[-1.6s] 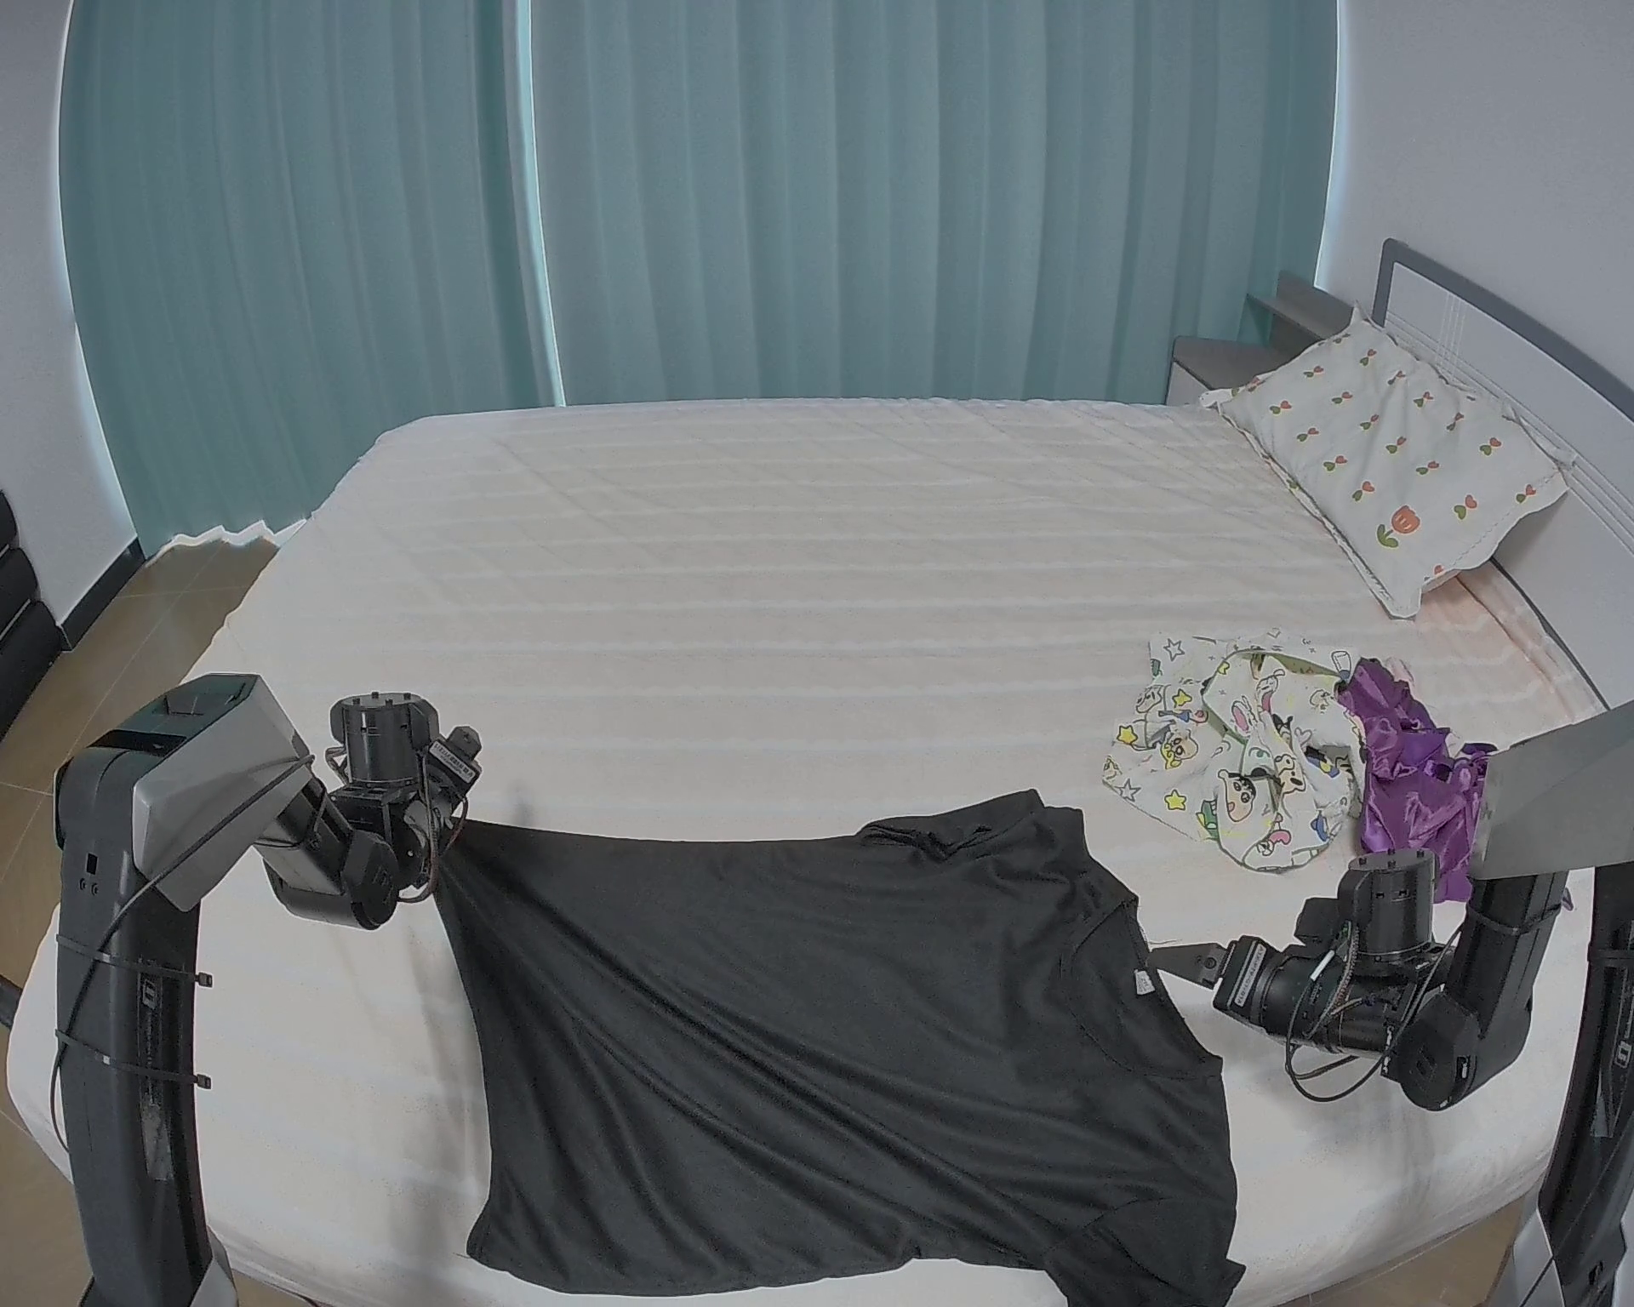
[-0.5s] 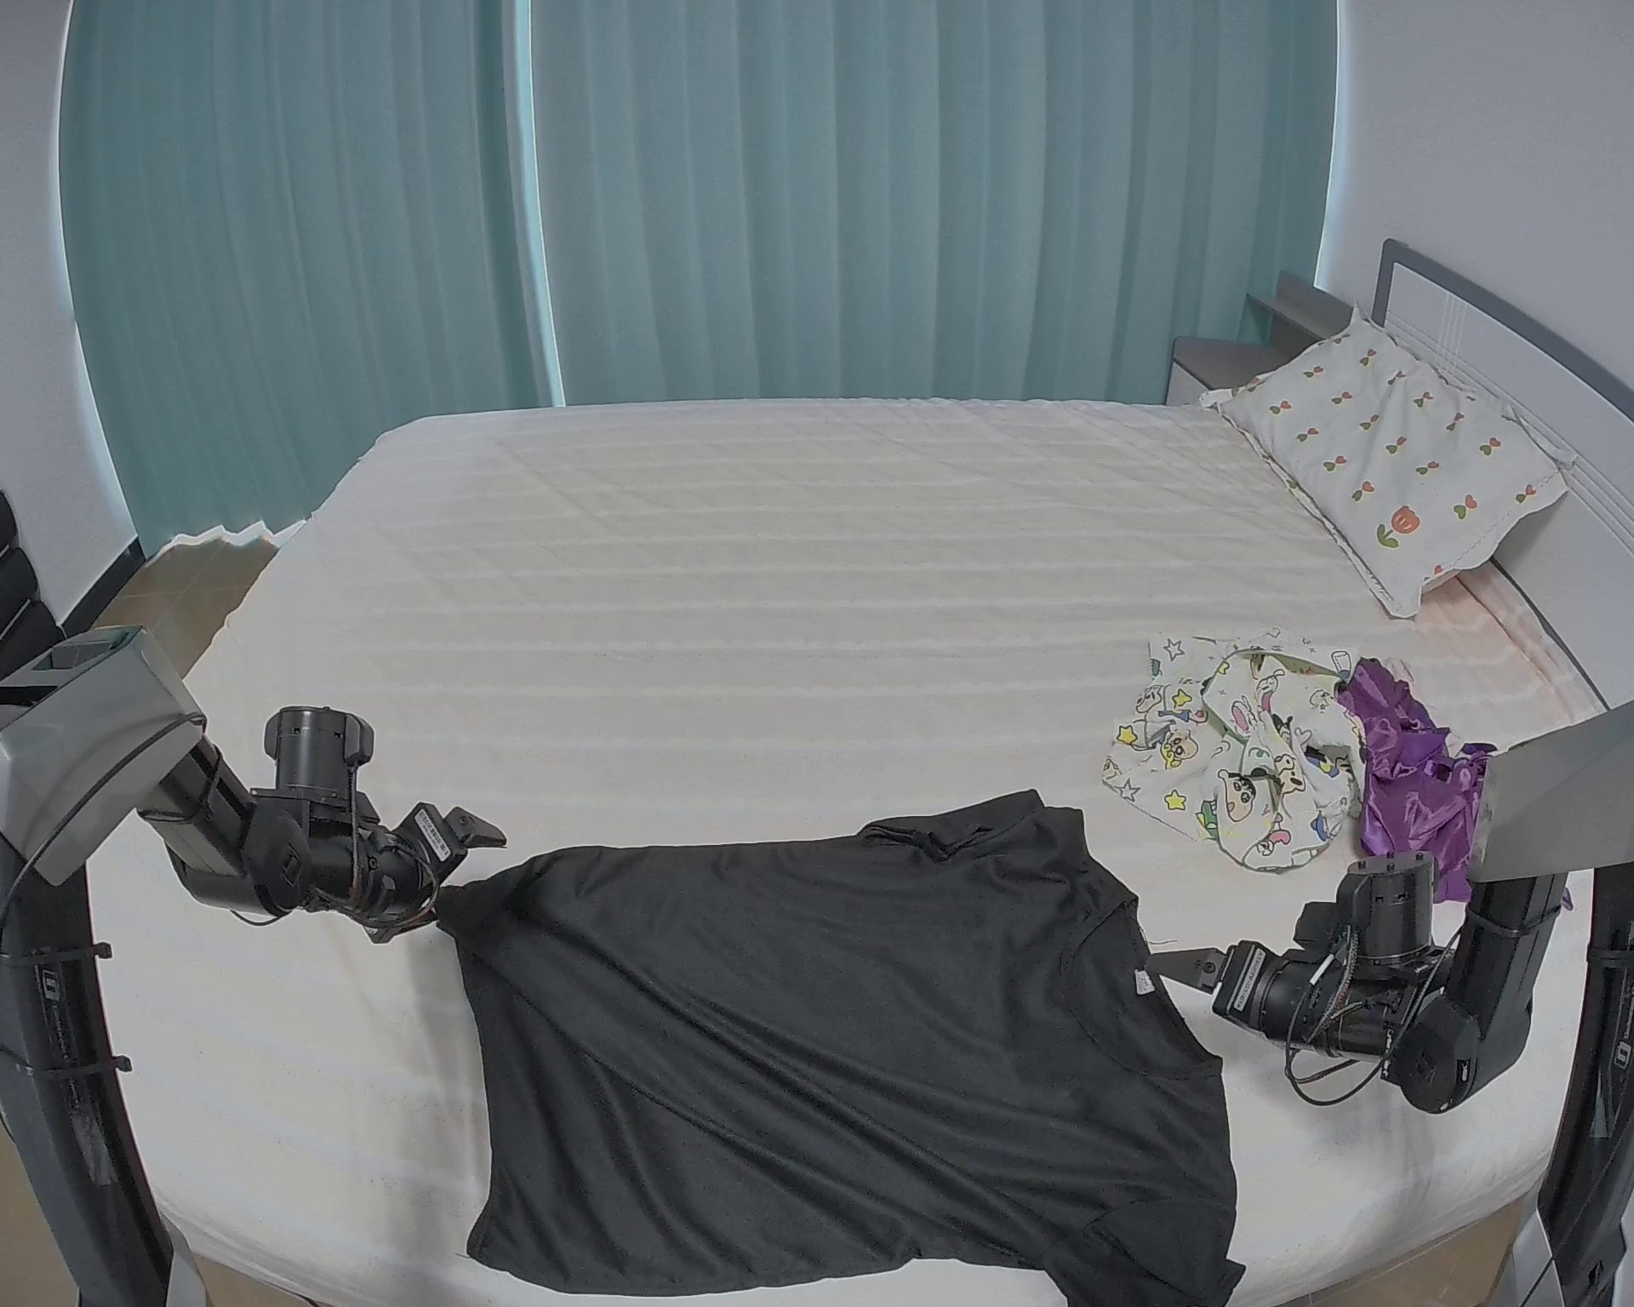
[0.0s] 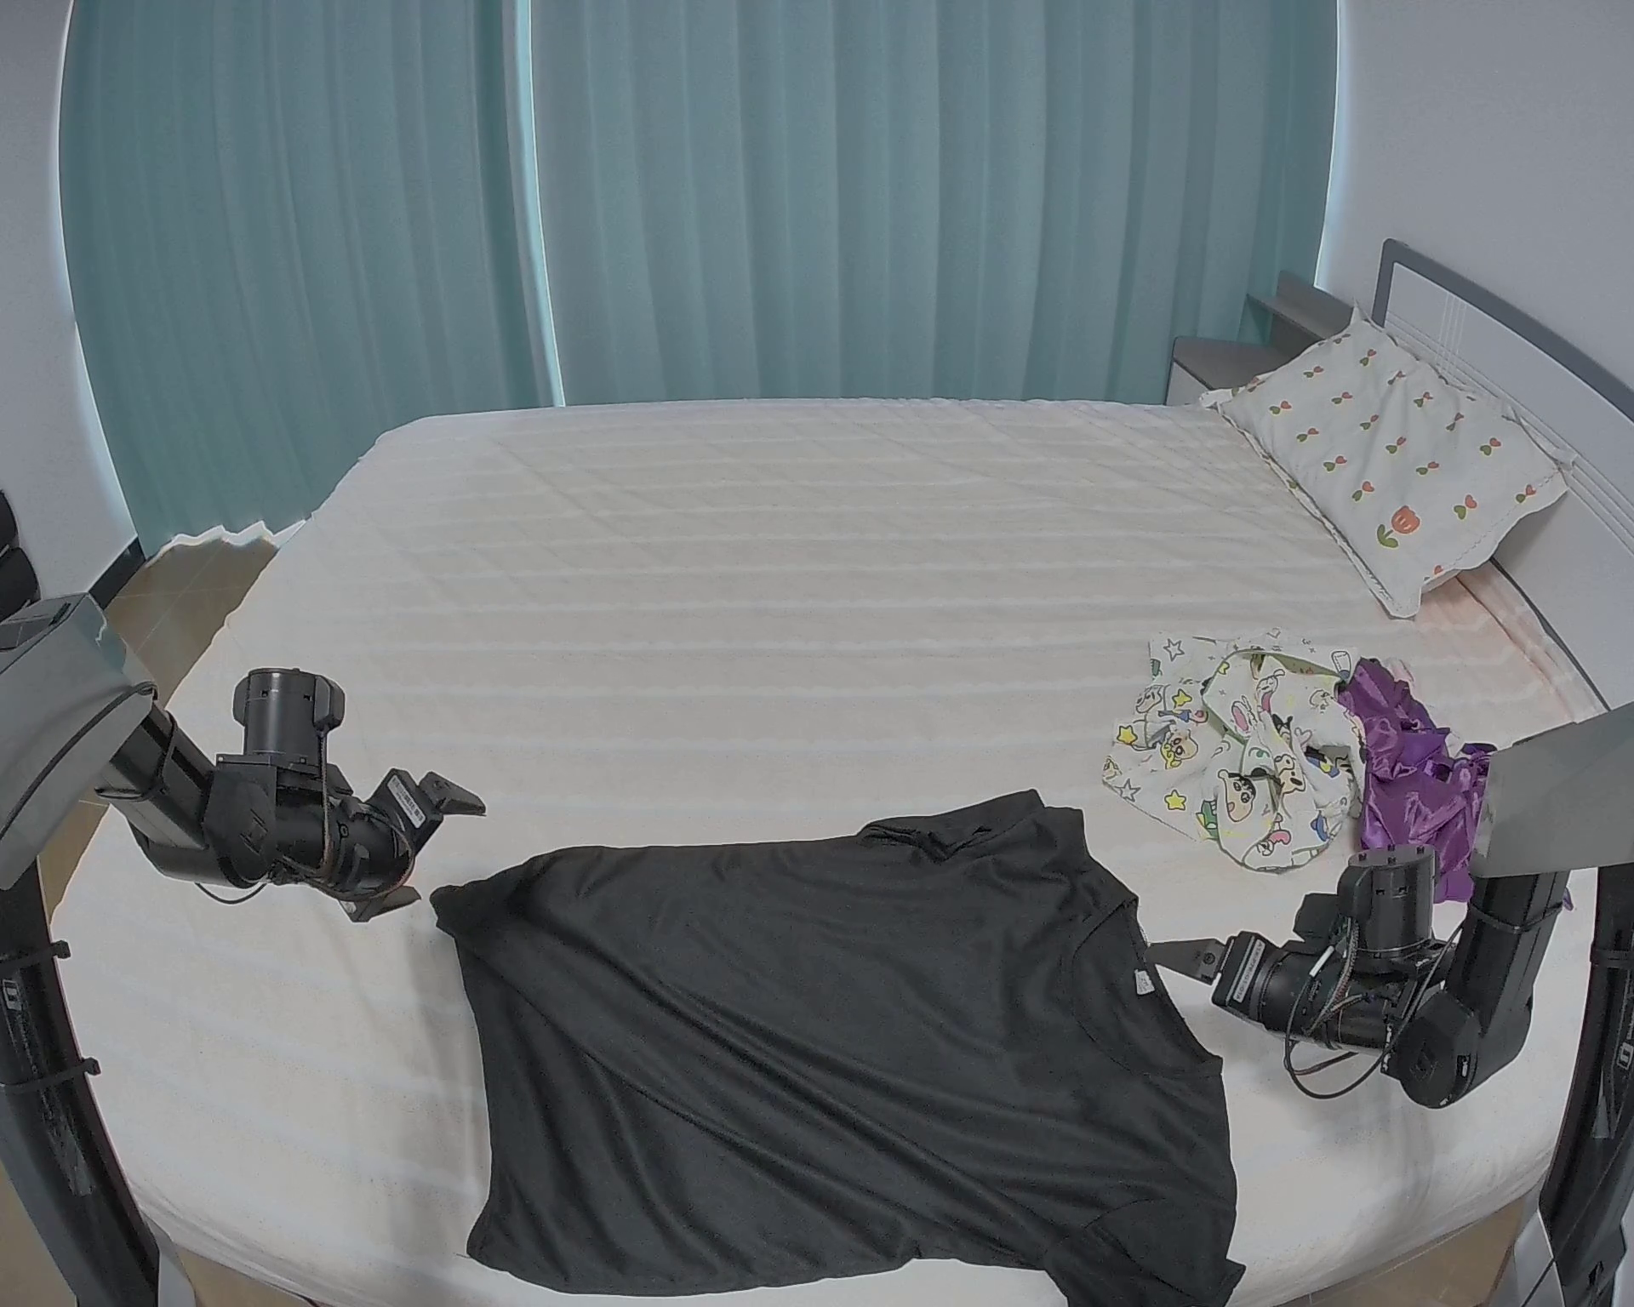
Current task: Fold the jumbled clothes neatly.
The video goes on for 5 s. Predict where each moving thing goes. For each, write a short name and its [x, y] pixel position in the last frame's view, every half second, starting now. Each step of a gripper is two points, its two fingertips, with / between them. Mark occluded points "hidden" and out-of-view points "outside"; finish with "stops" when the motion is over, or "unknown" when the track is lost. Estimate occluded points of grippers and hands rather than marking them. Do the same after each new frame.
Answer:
robot's left gripper: [418, 891]/[482, 811] [441, 936]/[498, 840] [458, 971]/[504, 869] [445, 962]/[490, 864] [441, 950]/[485, 854] [445, 964]/[489, 869] [444, 937]/[492, 845] [481, 907]/[544, 826] [494, 870]/[501, 863] [450, 793]/[453, 789] [433, 838]/[480, 767]
robot's right gripper: [1152, 950]/[1221, 990] [1110, 794]/[1174, 848] [1040, 779]/[1104, 832] [1085, 773]/[1088, 776] [1114, 755]/[1119, 761] [1109, 712]/[1163, 781] [1131, 768]/[1189, 845] [1156, 795]/[1201, 878] [1154, 810]/[1200, 892] [1153, 814]/[1198, 894] [1149, 829]/[1194, 908]

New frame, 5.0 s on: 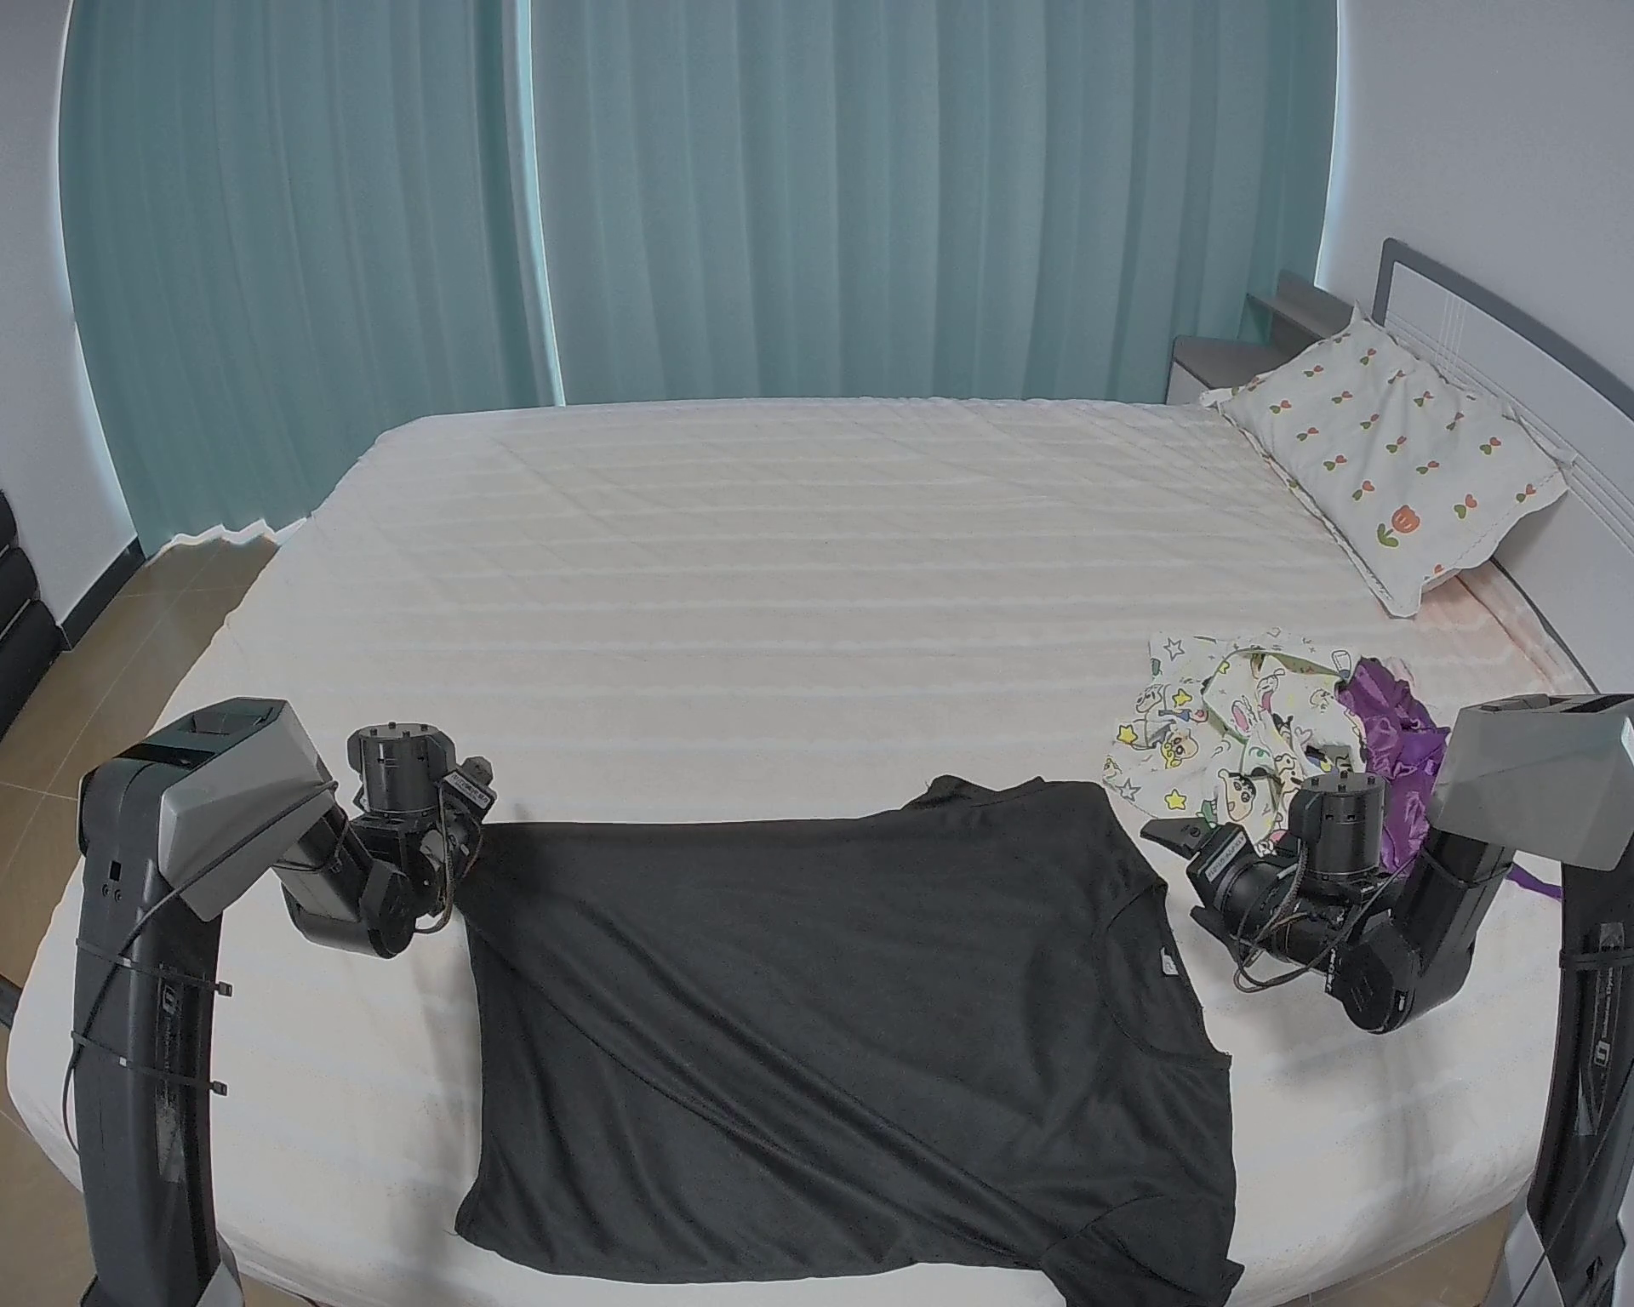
black T-shirt: [848, 1036] [848, 1036] [848, 1036] [848, 1010] [850, 945] [850, 905] [850, 896] [838, 907] [825, 916] stops
robot's left gripper: [433, 838]/[480, 767] [438, 836]/[490, 756] [454, 849]/[506, 765] [448, 929]/[506, 840] [440, 1065]/[506, 976] [458, 1082]/[539, 1011] [480, 1074]/[566, 1012] [461, 1110]/[467, 1108] [421, 1133]/[427, 1132] [438, 1132]/[444, 1131] [445, 1127]/[450, 1125]
robot's right gripper: [1149, 829]/[1194, 908] [1146, 844]/[1194, 923] [1145, 847]/[1194, 925] [1155, 835]/[1212, 910] [1171, 923]/[1226, 993] [1165, 984]/[1220, 1049] [1160, 993]/[1217, 1058] [1163, 1003]/[1221, 1066] [1165, 1047]/[1234, 1091] [1144, 1091]/[1221, 1121] [1128, 1035]/[1200, 1072]

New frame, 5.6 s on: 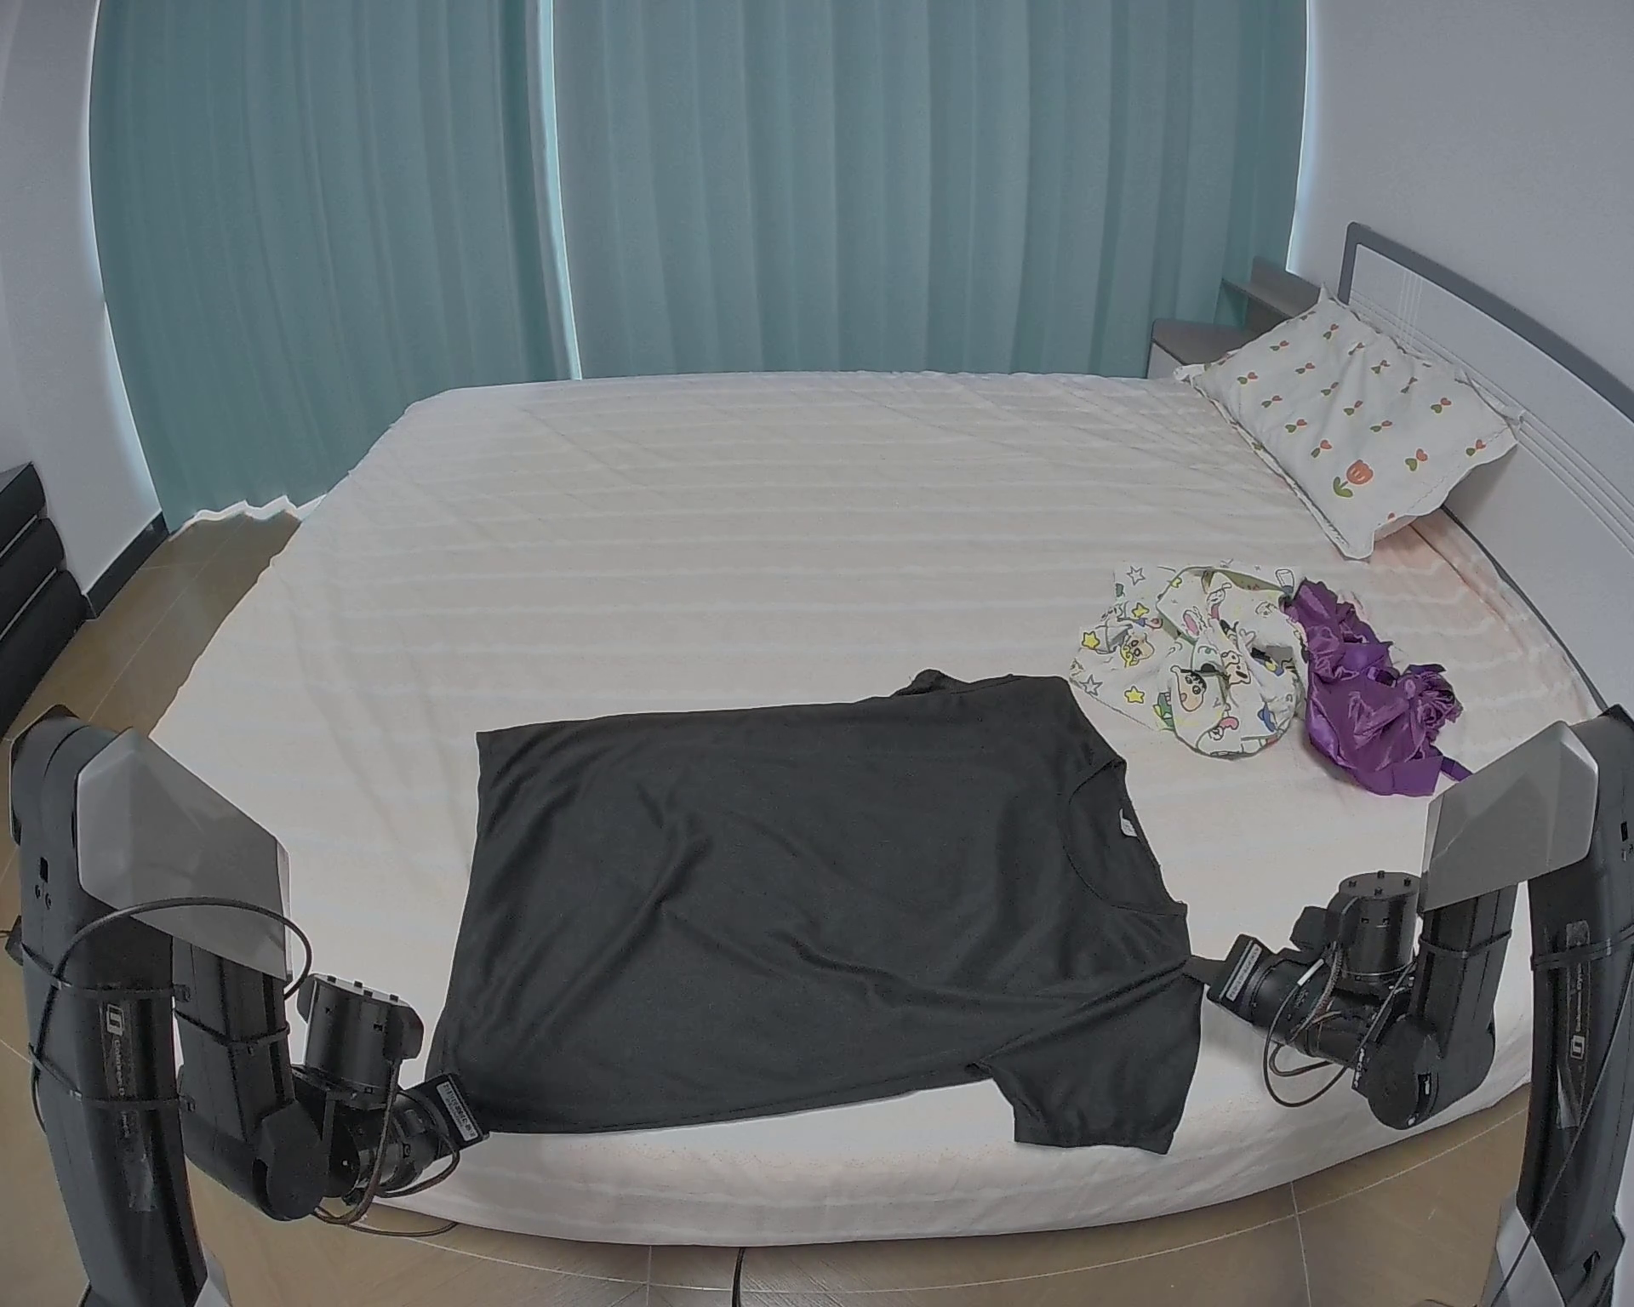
black T-shirt: [820, 914] [820, 914] [820, 914] [820, 916] [821, 919] [823, 924] [827, 931] [827, 929] [827, 942] [827, 1008] [844, 1039]
robot's left gripper: [449, 1121]/[454, 1119] [451, 1118]/[457, 1116] [452, 1121]/[457, 1118] [452, 1120]/[458, 1117] [453, 1120]/[458, 1118] [447, 1125]/[453, 1123] [432, 1144]/[446, 1140] [376, 1120]/[477, 1088] [375, 1051]/[464, 998] [377, 1041]/[466, 987] [372, 1029]/[457, 969]
robot's right gripper: [1190, 963]/[1194, 965] [1180, 950]/[1226, 987] [1153, 1079]/[1224, 1087] [1103, 1114]/[1185, 1118] [1142, 1125]/[1162, 1126] [1184, 1170]/[1189, 1169] [1189, 1202]/[1201, 1199] [1155, 1103]/[1238, 1100] [1181, 971]/[1240, 1015] stops

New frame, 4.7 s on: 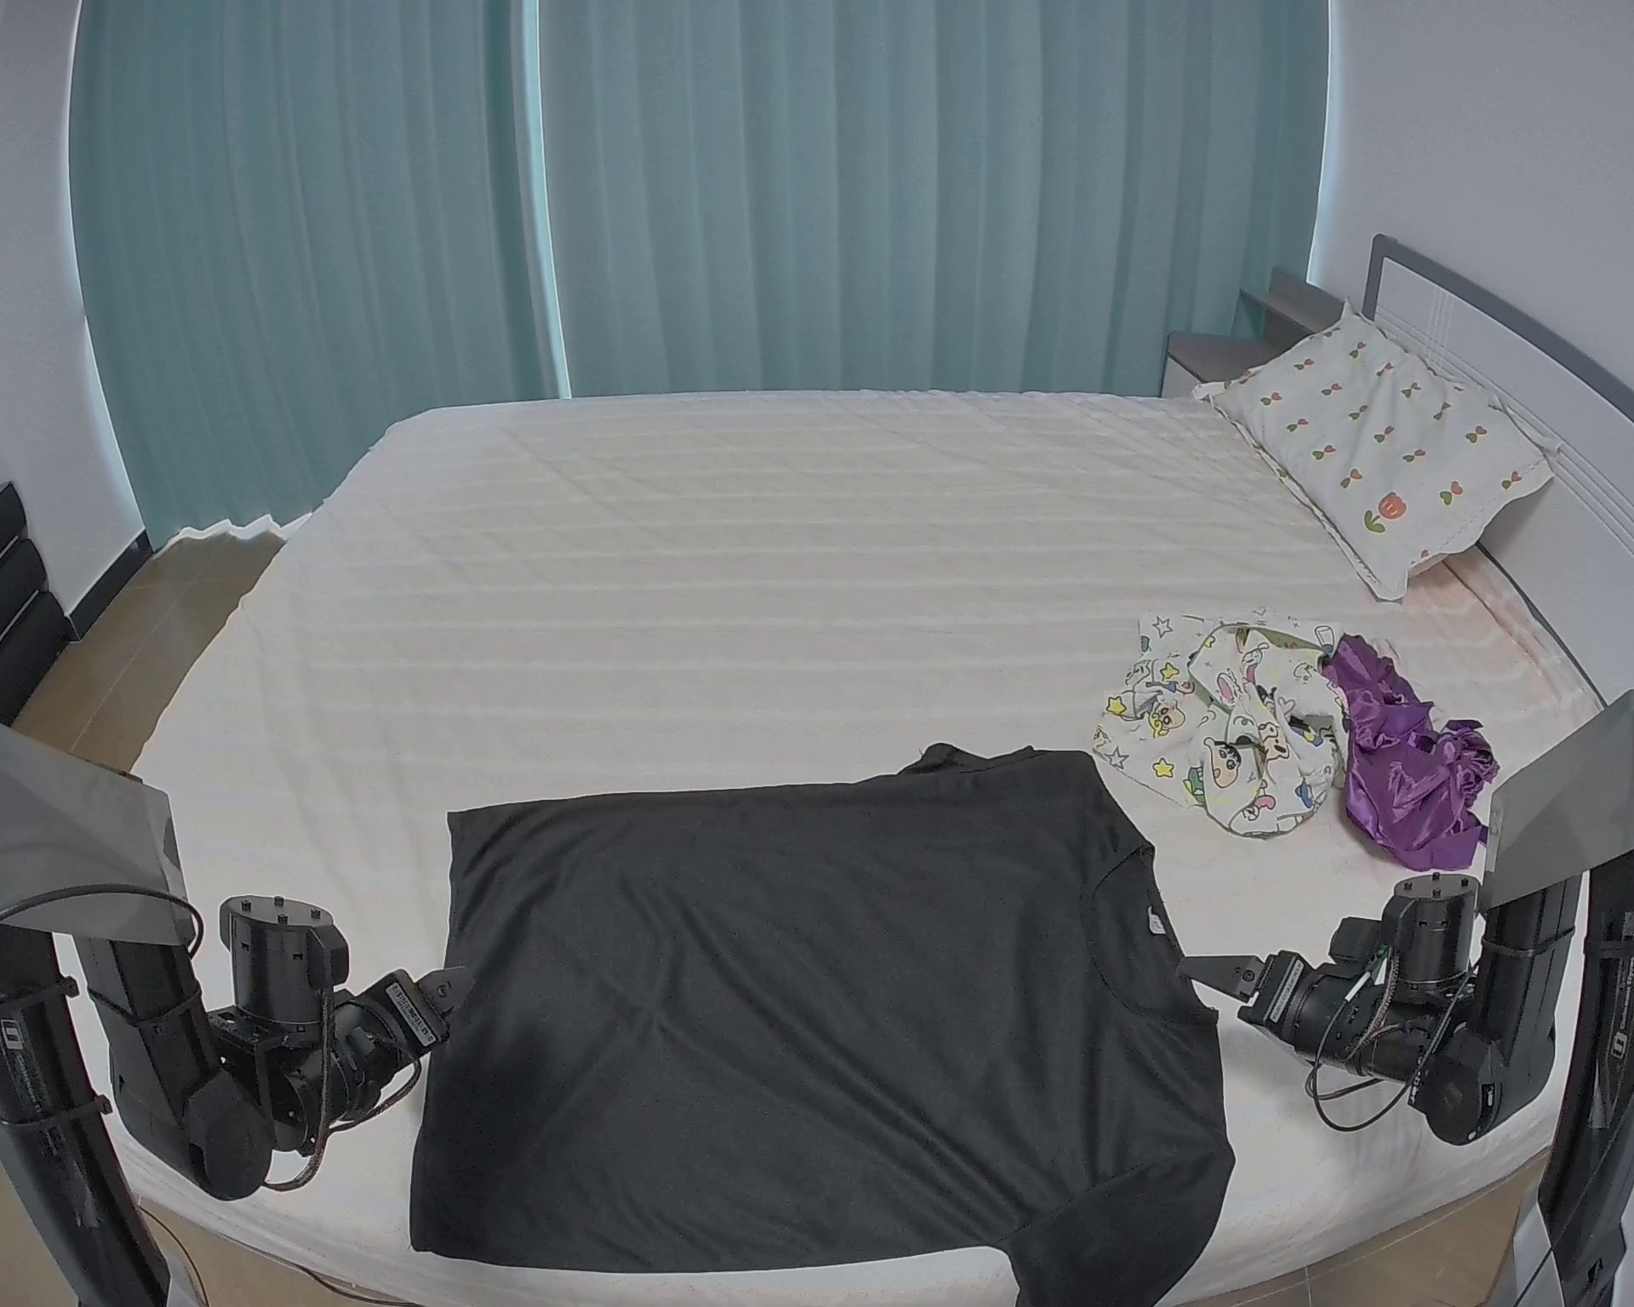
black T-shirt: [827, 1034] [855, 1042] [883, 1050] [890, 1079] stops
robot's left gripper: [378, 1036]/[464, 979] [372, 1026]/[456, 966] [374, 1025]/[455, 961] [396, 1009]/[476, 942] [455, 893]/[532, 825] [487, 889]/[554, 834] [488, 821]/[492, 816] [485, 823]/[489, 819] [489, 833]/[492, 829] stops
robot's right gripper: [1185, 963]/[1242, 1009] [1182, 968]/[1240, 1013] [1180, 971]/[1238, 1016] [1178, 974]/[1237, 1019] [1178, 975]/[1237, 1020] [1170, 980]/[1229, 1023] [1165, 908]/[1222, 955] [1134, 770]/[1199, 822] [1129, 765]/[1199, 799] [1140, 806]/[1148, 810] [1165, 856]/[1169, 858]

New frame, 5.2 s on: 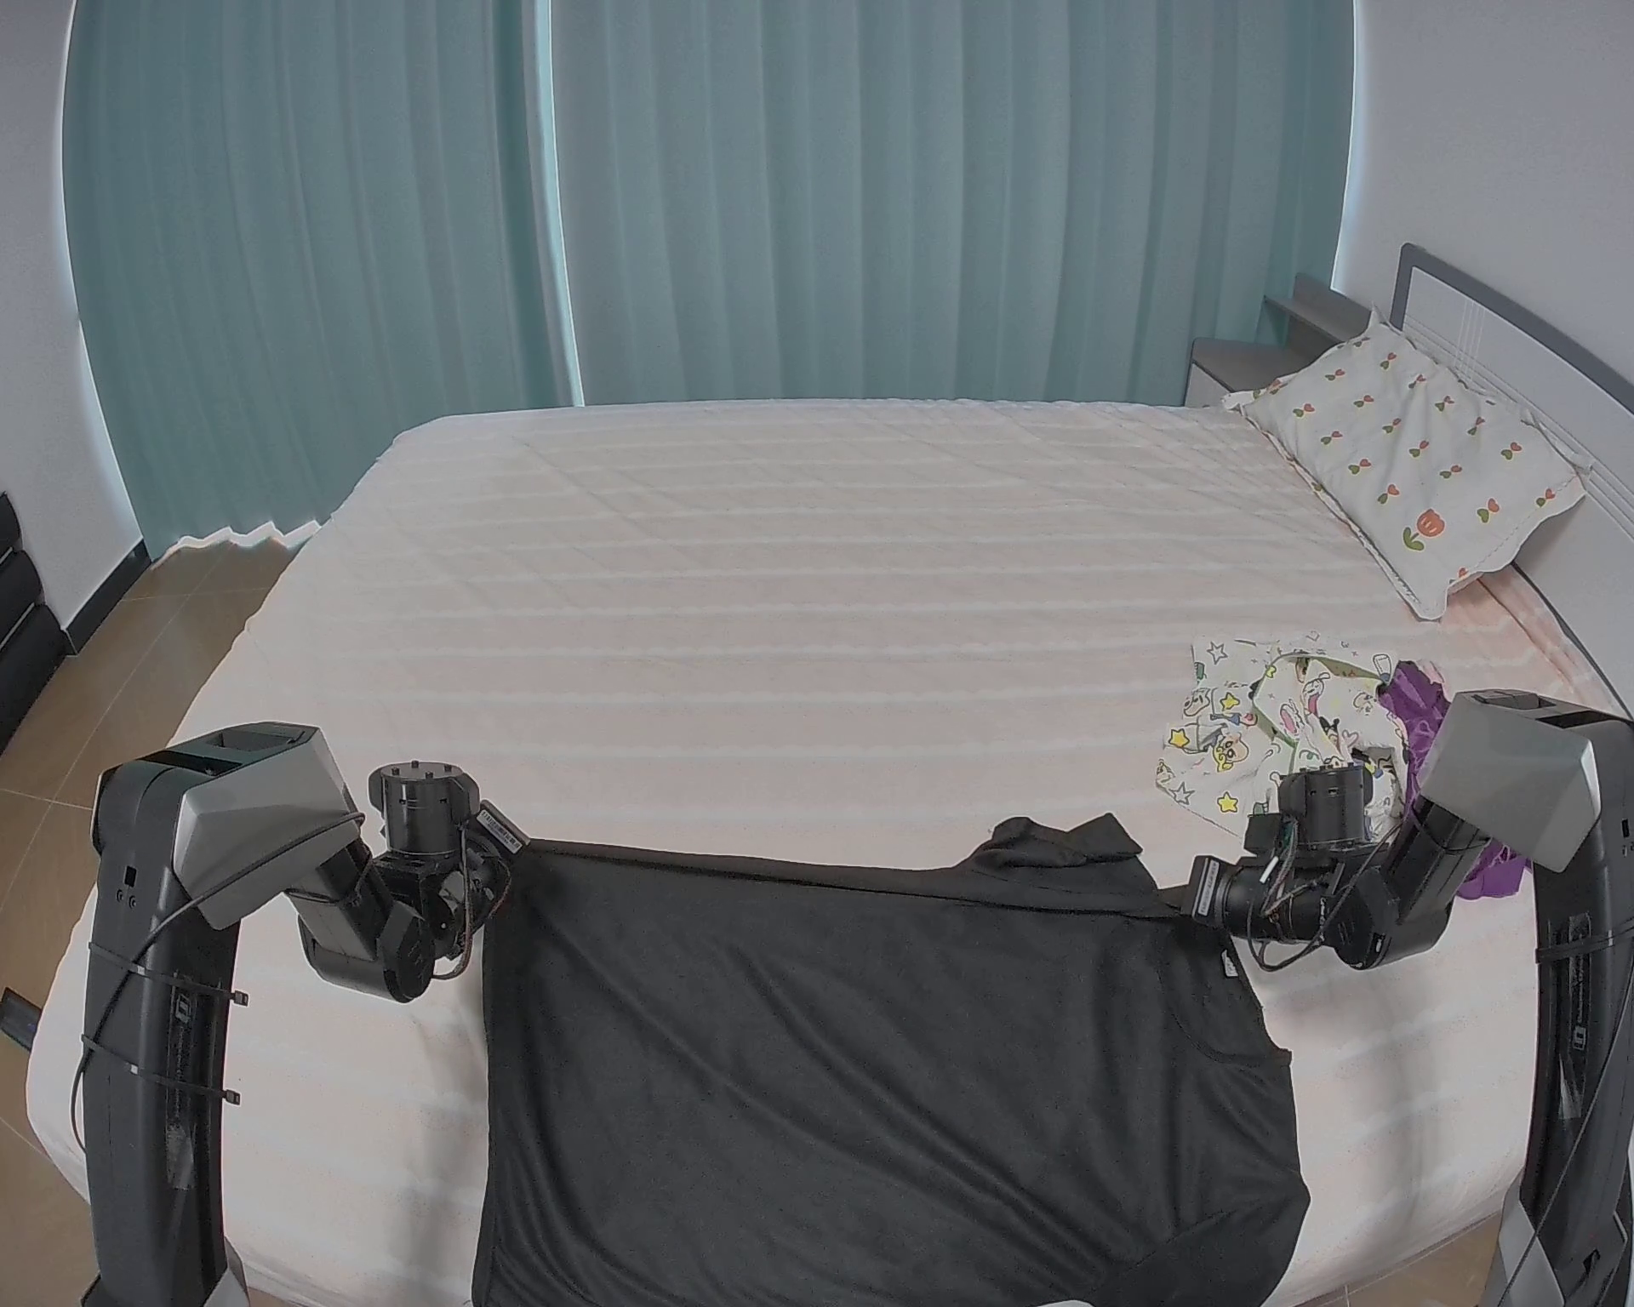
black T-shirt: [888, 1095] [888, 1098] [888, 1098] [888, 1098] [889, 1091] [891, 1060] [893, 1026] [891, 1052] [891, 1052] [891, 1047] [891, 1021]
robot's left gripper: [488, 841]/[491, 837] [488, 842]/[491, 838] [488, 841]/[491, 837] [488, 842]/[491, 837] [487, 841]/[491, 837] [483, 824]/[486, 820] [492, 775]/[496, 771] [479, 824]/[545, 765] [459, 809]/[528, 746] [429, 918]/[503, 850] [449, 1058]/[526, 988]
robot's right gripper: [1167, 893]/[1170, 894] [1161, 829]/[1188, 843] [1129, 823]/[1200, 857] [1081, 812]/[1150, 860] [1115, 819]/[1120, 822] [1139, 729]/[1143, 732] [1149, 635]/[1153, 639] [1115, 649]/[1177, 707] [1134, 737]/[1199, 796] [1172, 809]/[1240, 875] [1213, 866]/[1271, 942]

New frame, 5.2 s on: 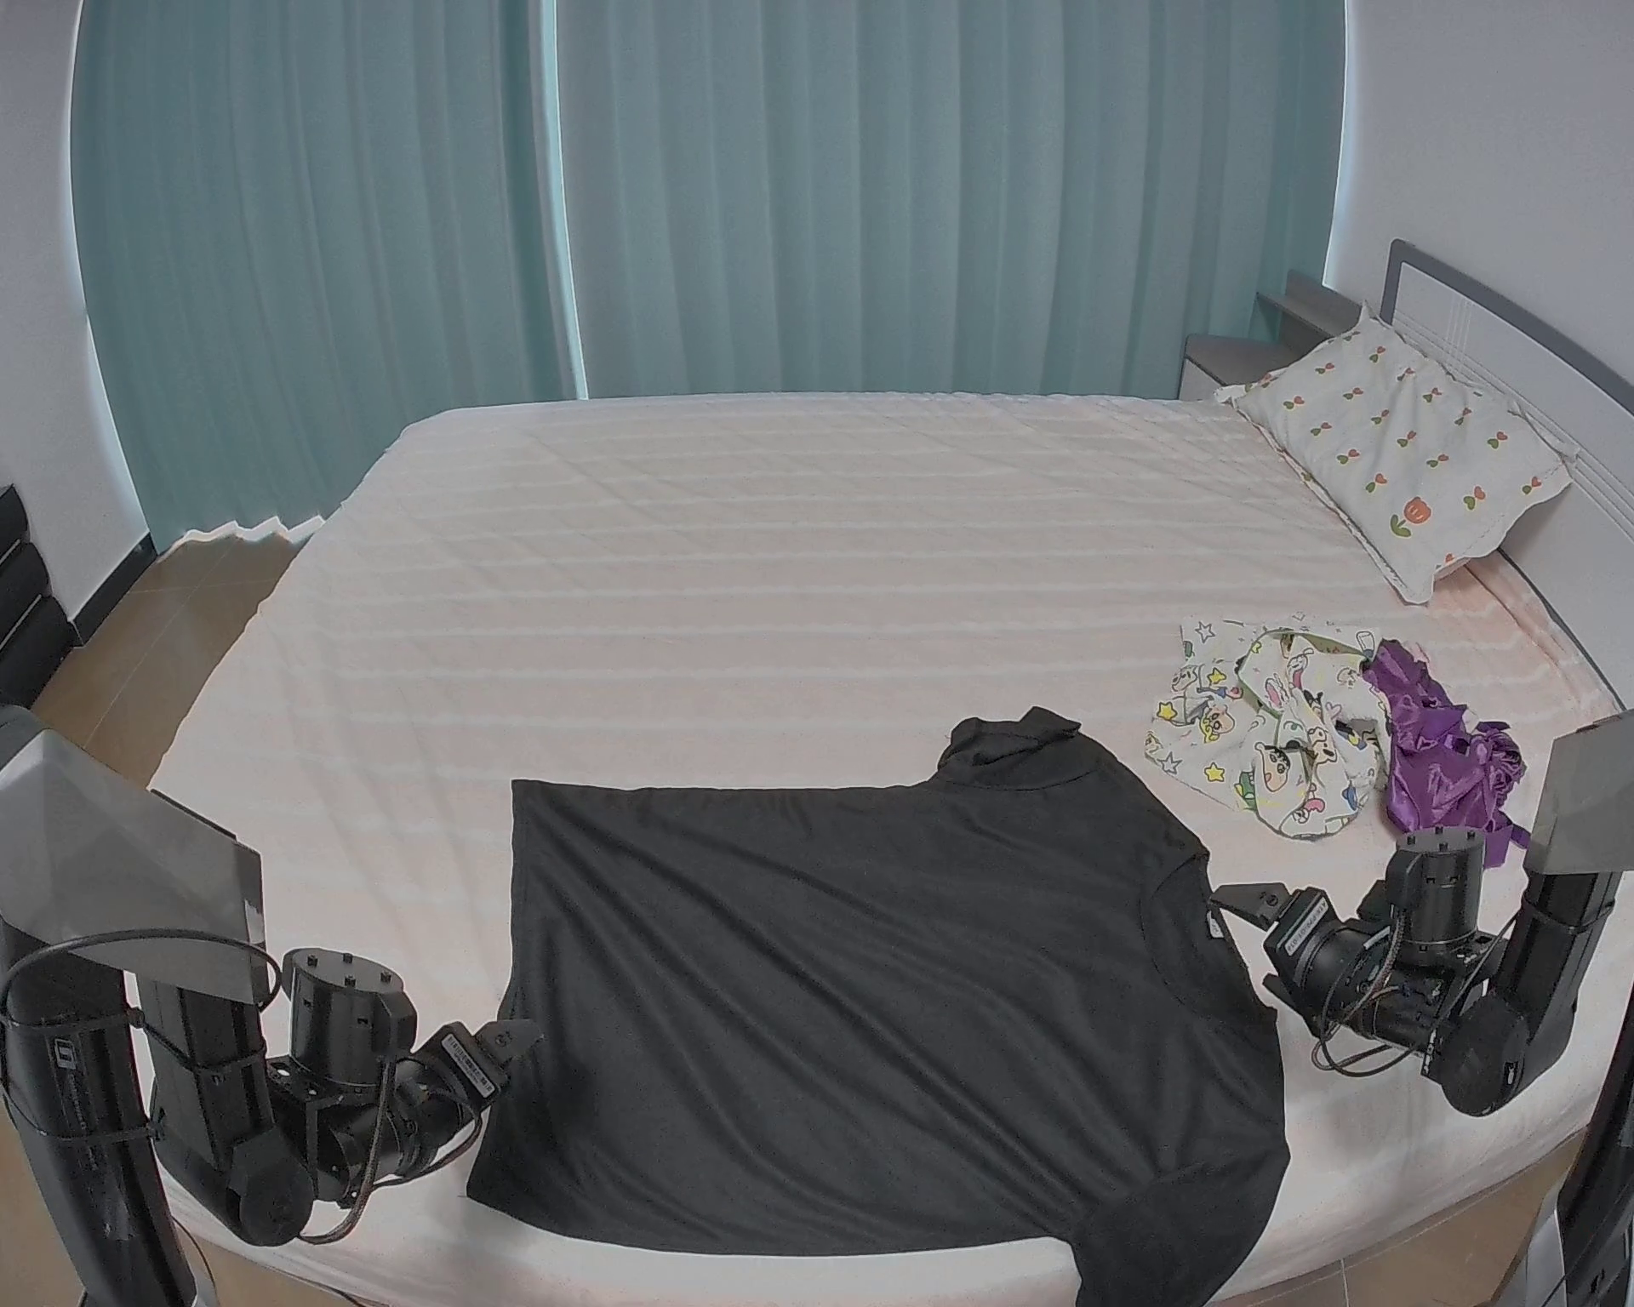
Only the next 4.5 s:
black T-shirt: [891, 1011] [890, 983] [889, 956] [886, 942] [878, 947] [872, 954] [870, 955] [863, 945] stops
robot's left gripper: [453, 1100]/[532, 1032] [463, 1127]/[545, 1064] [473, 1110]/[557, 1050] [485, 1112]/[546, 1077] [480, 1155]/[485, 1153] [484, 1209]/[490, 1207] [490, 1198]/[496, 1196] [508, 1180]/[514, 1178] stops
robot's right gripper: [1219, 894]/[1268, 976] [1212, 931]/[1257, 1016] [1202, 930]/[1247, 1011] [1198, 955]/[1245, 1034] [1196, 985]/[1259, 1044] [1214, 1039]/[1288, 1067] [1202, 1046]/[1241, 1060] [1209, 941]/[1213, 943] [1182, 922]/[1221, 937] [1202, 963]/[1272, 1003]

